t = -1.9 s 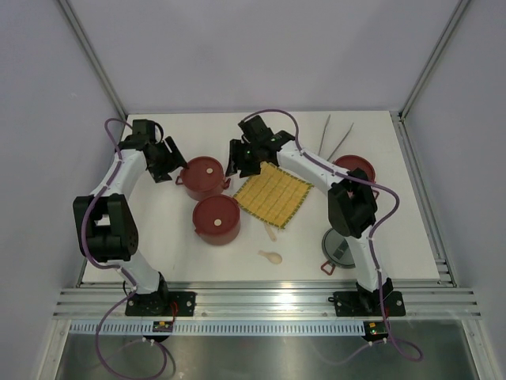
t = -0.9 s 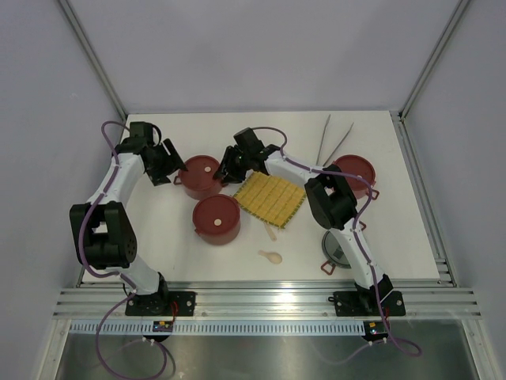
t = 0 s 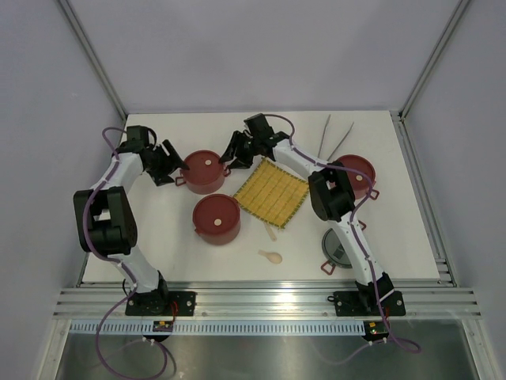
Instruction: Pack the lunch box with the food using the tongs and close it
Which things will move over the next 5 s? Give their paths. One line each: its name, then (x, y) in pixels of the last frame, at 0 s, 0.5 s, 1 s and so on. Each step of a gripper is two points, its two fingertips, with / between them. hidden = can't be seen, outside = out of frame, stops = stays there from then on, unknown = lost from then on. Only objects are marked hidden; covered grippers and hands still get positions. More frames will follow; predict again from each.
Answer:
red lidded container with loop latches: (203, 172) (203, 172) (204, 171) (205, 170) (204, 169) (205, 163) (208, 174) (211, 187) (213, 199) (211, 209) (213, 208)
robot's left gripper: (174, 180)/(188, 168) (181, 177)/(191, 168) (183, 172)/(188, 167) (183, 171)/(187, 167) (182, 170)/(186, 166) (181, 163)/(185, 160) (182, 163)/(185, 160) (186, 192)/(191, 189) (187, 204)/(191, 201) (187, 217)/(191, 214) (190, 219)/(193, 216)
robot's right gripper: (220, 163)/(229, 168) (220, 162)/(227, 167) (220, 165)/(226, 168) (221, 164)/(226, 167) (221, 162)/(226, 165) (222, 155)/(227, 158) (227, 156)/(232, 159) (232, 185)/(237, 187) (232, 190)/(237, 192) stops

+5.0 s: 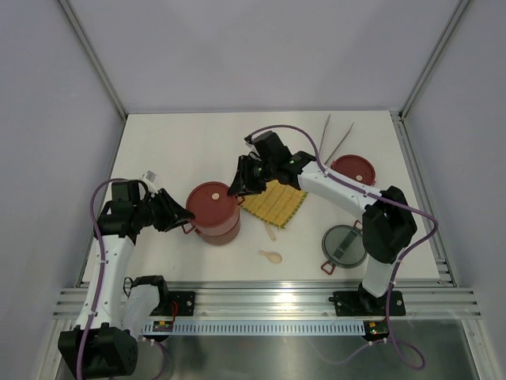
red lidded container with loop latches: (213, 208) (213, 207) (214, 206) (208, 195) stops
red lidded container with side tabs: (217, 219) (217, 219) (217, 218) (211, 207) stops
robot's left gripper: (190, 219)/(193, 216) (192, 219)/(195, 216) (194, 219)/(198, 217) (200, 225)/(205, 221) (196, 219)/(203, 215) (189, 186)/(196, 183) (177, 172)/(188, 165) (169, 197)/(179, 186) (176, 210)/(183, 201) (178, 217)/(184, 210) (162, 206)/(168, 200)
robot's right gripper: (230, 193)/(235, 194) (230, 191)/(236, 192) (229, 188)/(235, 189) (225, 178)/(233, 180) (224, 176)/(235, 179) (253, 150)/(272, 156) (343, 168)/(363, 182) (372, 176)/(386, 191) (369, 172)/(380, 184) (367, 173)/(381, 186) (341, 168)/(356, 177)

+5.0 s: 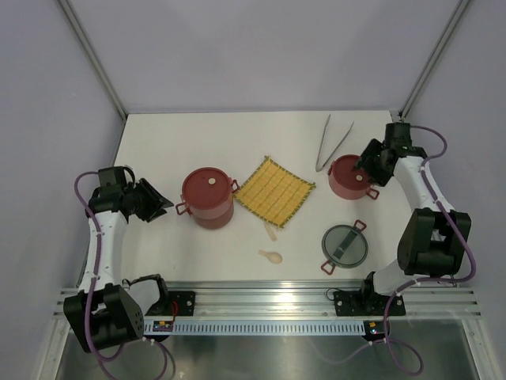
robot's left gripper: (166, 210)/(172, 204) (168, 204)/(172, 200) (174, 208)/(177, 205) (181, 216)/(183, 214) (179, 220)/(181, 218) (174, 222)/(174, 222) (186, 226)/(186, 226) (189, 221)/(189, 221) (189, 219)/(189, 219) (189, 213)/(189, 213) (189, 206)/(189, 206)
robot's right gripper: (353, 170)/(368, 180) (251, 205)/(265, 203) (232, 214)/(235, 213) (229, 207)/(232, 207) (231, 204)/(235, 203) (241, 193)/(246, 193) (238, 169)/(241, 169) (231, 175)/(234, 175) (231, 166)/(235, 166) (228, 167)/(231, 167) (230, 179)/(233, 179)

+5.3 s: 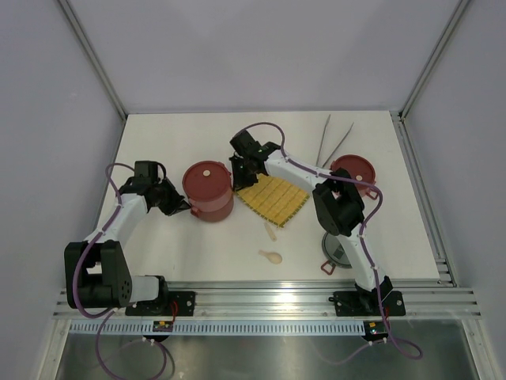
robot's left gripper: (189, 206)/(189, 206) (188, 202)/(188, 202) (180, 205)/(180, 205) (189, 214)/(189, 214) (191, 209)/(191, 209) (187, 204)/(187, 204) (194, 222)/(194, 222) (198, 223)/(198, 223) (199, 221)/(199, 221) (197, 220)/(197, 220) (194, 216)/(194, 216)
robot's right gripper: (235, 189)/(236, 189) (240, 191)/(241, 191) (228, 160)/(229, 160) (226, 178)/(227, 178) (230, 183)/(231, 183) (230, 176)/(231, 176) (218, 166)/(218, 166) (219, 175)/(219, 175) (217, 175)/(217, 175) (224, 176)/(224, 176) (231, 179)/(231, 179)

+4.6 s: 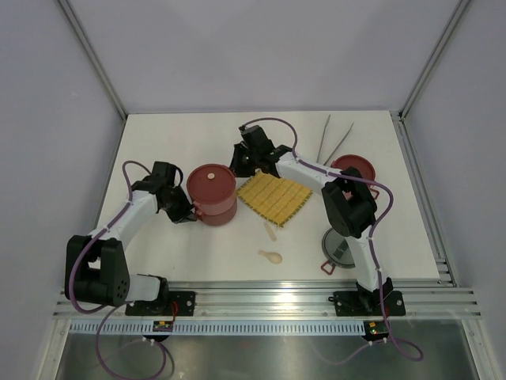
red lidded container with loop latches: (211, 189) (213, 189) (210, 194) (206, 199) (206, 199) (206, 199) (207, 197) (207, 193) (208, 190) (208, 185) (208, 182)
red lidded container with side tabs: (214, 201) (216, 202) (213, 206) (210, 210) (210, 210) (209, 210) (210, 208) (210, 205) (211, 202) (211, 198) (211, 194)
robot's left gripper: (196, 218)/(196, 218) (194, 216)/(194, 216) (184, 217)/(184, 217) (178, 210)/(178, 210) (196, 186)/(196, 186) (203, 190)/(203, 190) (208, 185)/(208, 185) (209, 183)/(209, 183) (213, 179)/(213, 179) stops
robot's right gripper: (226, 177)/(226, 177) (231, 179)/(231, 179) (228, 186)/(228, 186) (228, 186)/(228, 186) (238, 183)/(238, 183) (232, 189)/(232, 189) (247, 182)/(247, 182) (231, 188)/(231, 188) (249, 186)/(249, 186) (235, 194)/(235, 194) (254, 196)/(254, 196)

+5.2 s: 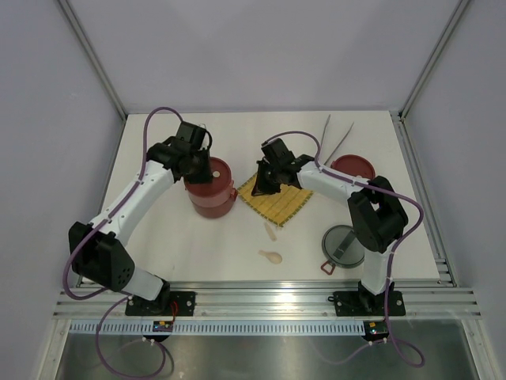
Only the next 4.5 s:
red lidded container with loop latches: (209, 181) (208, 181) (207, 181) (203, 179) (202, 178) (200, 178) (203, 190) (204, 194) (201, 208) (201, 210)
red lidded container with side tabs: (211, 194) (211, 194) (210, 194) (207, 192) (206, 191) (204, 190) (206, 202) (207, 206) (205, 219) (205, 221)
robot's left gripper: (206, 180)/(211, 180) (173, 171)/(173, 171) (179, 188)/(179, 188) (177, 185)/(177, 185) (166, 184)/(166, 184) (172, 178)/(172, 178) (191, 191)/(191, 191) (175, 190)/(175, 190) (190, 199)/(190, 199) (171, 192)/(171, 192)
robot's right gripper: (253, 194)/(253, 194) (255, 199)/(255, 199) (249, 207)/(249, 207) (234, 200)/(234, 200) (241, 207)/(241, 207) (232, 197)/(232, 197) (240, 204)/(240, 204) (253, 213)/(253, 213) (227, 203)/(227, 203) (266, 204)/(266, 204)

